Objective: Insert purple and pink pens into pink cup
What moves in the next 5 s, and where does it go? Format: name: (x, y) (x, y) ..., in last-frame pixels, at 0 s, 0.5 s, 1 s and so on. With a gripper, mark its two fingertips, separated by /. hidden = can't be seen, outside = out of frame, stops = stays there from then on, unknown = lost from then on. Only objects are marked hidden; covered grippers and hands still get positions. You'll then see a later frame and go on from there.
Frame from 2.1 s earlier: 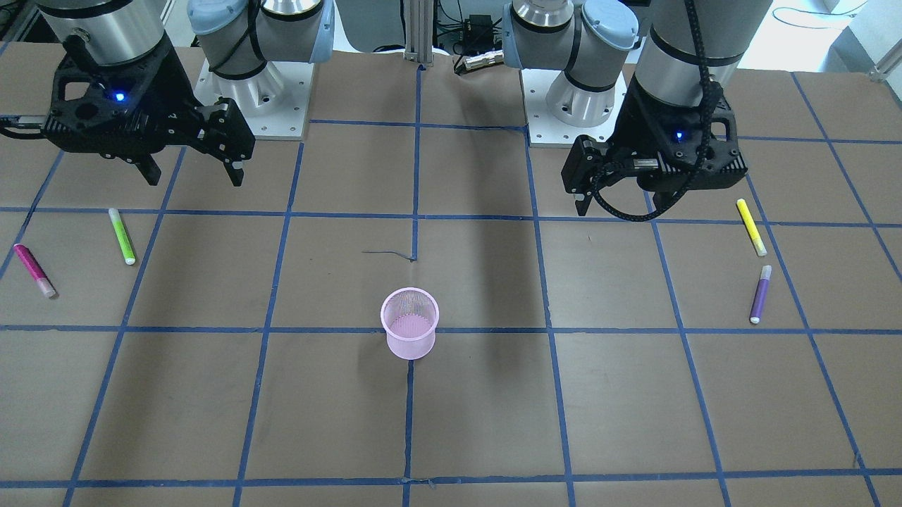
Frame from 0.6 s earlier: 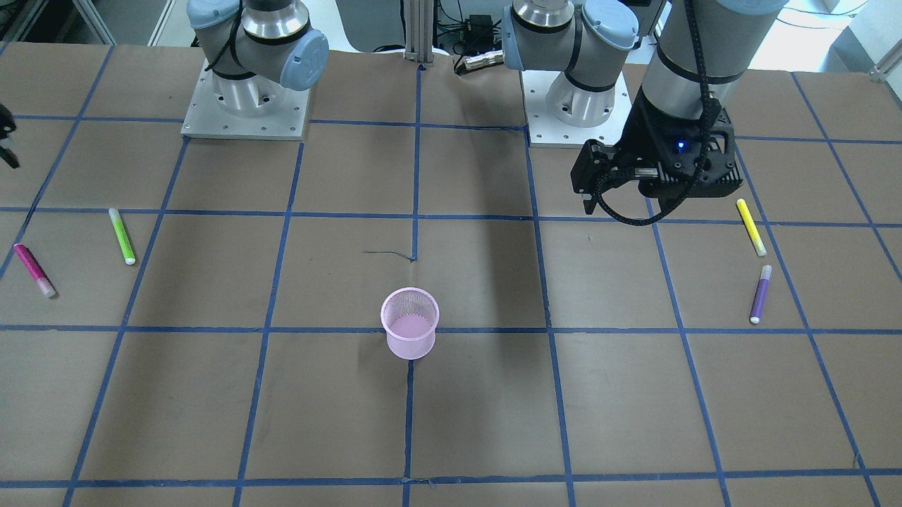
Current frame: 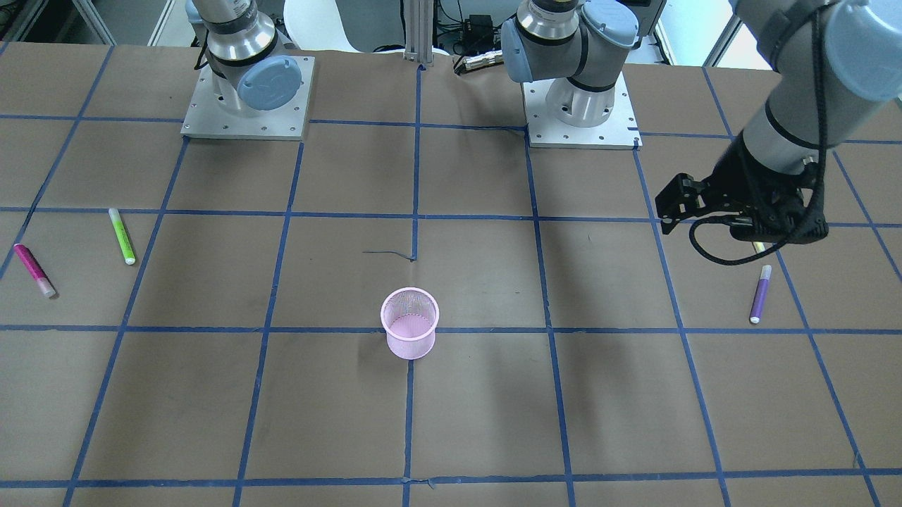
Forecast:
pink pen: (35, 270) (35, 270) (35, 270) (33, 270) (24, 267) (15, 264) (24, 265) (92, 277) (161, 289) (248, 284) (355, 259)
purple pen: (761, 294) (761, 294) (761, 294) (761, 294) (762, 295) (762, 295) (761, 296) (754, 295) (747, 295) (731, 293) (706, 291)
robot's left gripper: (726, 233)/(663, 230) (767, 277)/(713, 266) (785, 303)/(735, 289) (777, 323)/(732, 298) (780, 325)/(736, 301) (771, 325)/(738, 306) (760, 321)/(745, 313) (764, 320)/(752, 313) (753, 316)/(739, 309) (726, 307)/(711, 301) (702, 304)/(687, 298)
robot's right gripper: outside outside (2, 232)/outside (23, 239)/outside (30, 244)/(8, 263) (21, 249)/(12, 256) outside outside (96, 279)/(82, 288) (252, 247)/(240, 253) (357, 217)/(345, 220)

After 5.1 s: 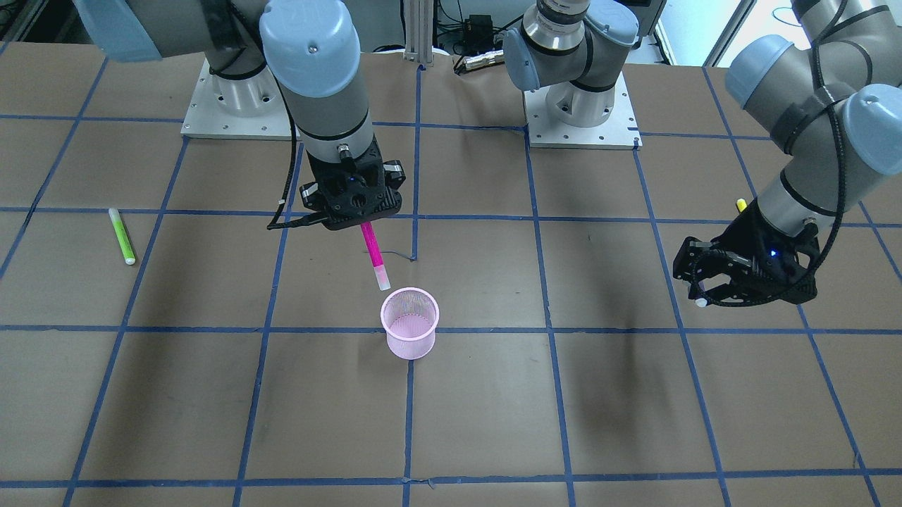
pink pen: (375, 255) (399, 277) (409, 294) (409, 307) (410, 312) stops
purple pen: (702, 290) (679, 290) (670, 289) (667, 288) (620, 287) (553, 287) (486, 287) (452, 293) (434, 302) (419, 310) (415, 320)
robot's left gripper: (698, 304)/(683, 298) (672, 304)/(657, 298) (667, 303)/(652, 297) (664, 301)/(649, 295) (665, 301)/(650, 295) (618, 307)/(603, 300) (501, 313)/(484, 305) (447, 314)/(430, 307) (432, 327)/(414, 321) (426, 334)/(409, 329) (420, 343)/(404, 338)
robot's right gripper: (369, 216)/(358, 219) (399, 235)/(388, 238) (387, 249)/(376, 252) (386, 254)/(373, 258) (389, 240)/(337, 255) (297, 211)/(223, 229) (251, 192)/(178, 206) stops

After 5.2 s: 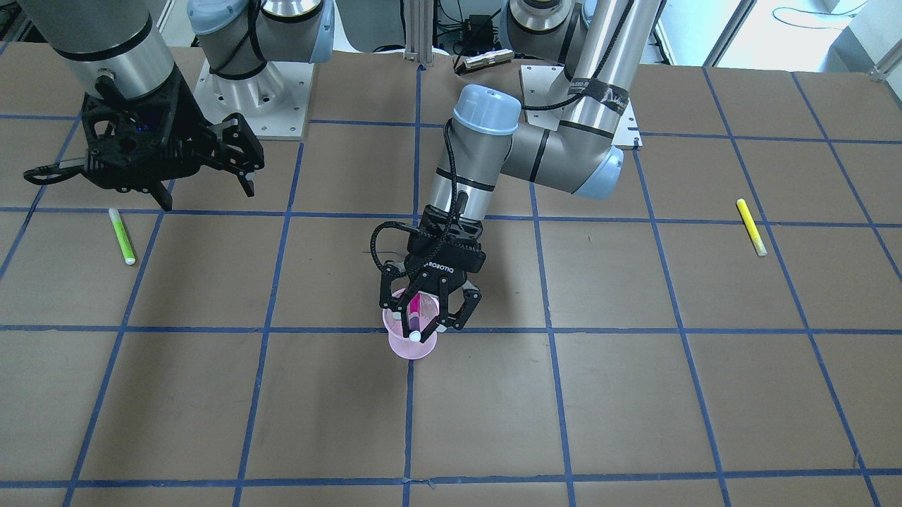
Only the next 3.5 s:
robot's left gripper: (418, 344)/(401, 339) (406, 341)/(390, 336) (408, 344)/(392, 338) (430, 344)/(383, 328) (475, 341)/(412, 328) (592, 266)/(523, 260) (642, 211)/(573, 207) (649, 202)/(579, 199)

